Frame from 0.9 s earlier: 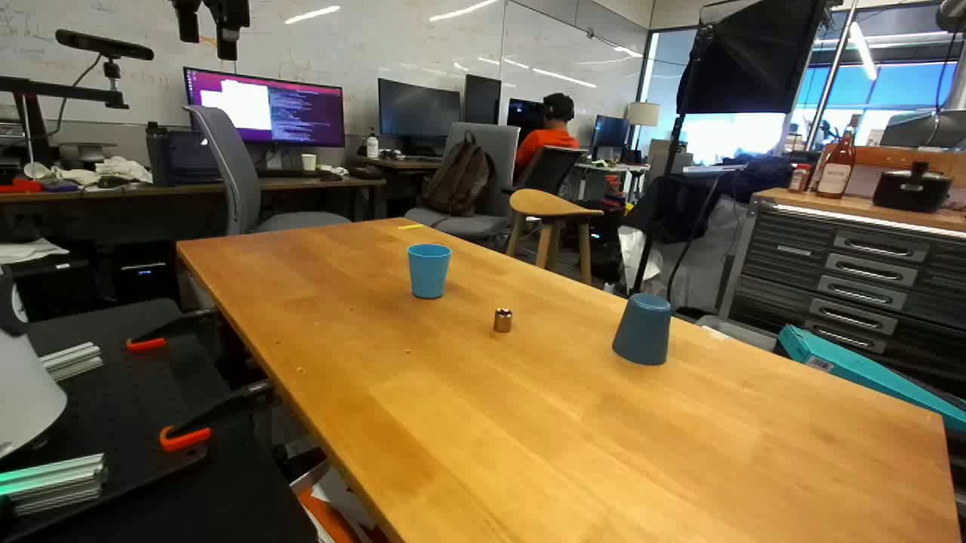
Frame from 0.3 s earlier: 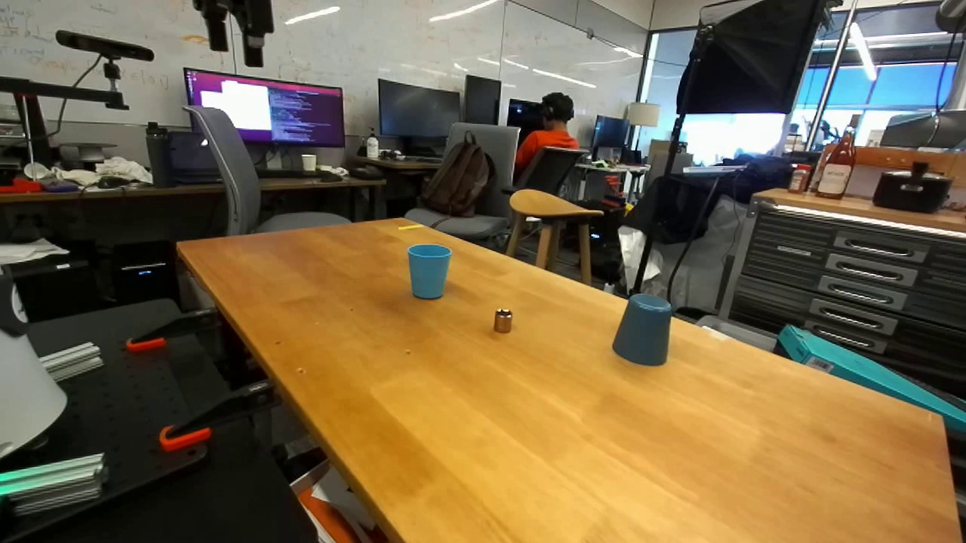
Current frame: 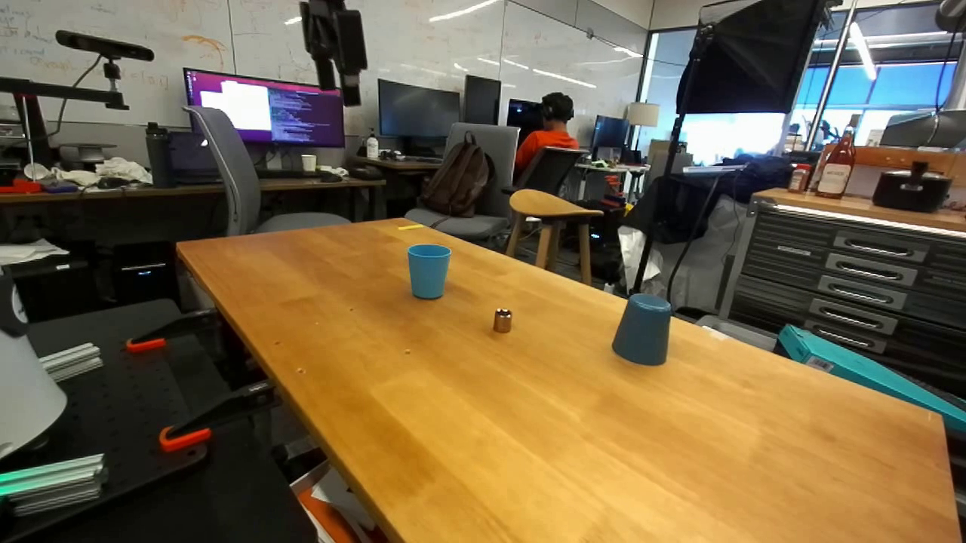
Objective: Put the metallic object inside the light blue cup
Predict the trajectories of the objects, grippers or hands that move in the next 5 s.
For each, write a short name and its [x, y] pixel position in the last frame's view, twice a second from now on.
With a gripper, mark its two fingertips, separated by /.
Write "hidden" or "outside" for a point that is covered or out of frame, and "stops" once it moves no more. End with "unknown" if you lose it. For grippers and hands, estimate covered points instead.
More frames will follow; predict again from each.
small metallic cylinder: [503, 320] [503, 320] [503, 320] [502, 320] [501, 321] [502, 312] [478, 258] [432, 218] [429, 243] hidden hidden
gripper: [353, 105]/[329, 91] [456, 221]/[441, 197] [498, 320]/[487, 290] [515, 333]/[503, 306] [495, 331]/[490, 308] [505, 335]/[503, 324] [478, 257]/[474, 247] [428, 224]/[424, 215] [427, 249]/[424, 239] [431, 257]/[423, 236] [422, 194]/[415, 187]

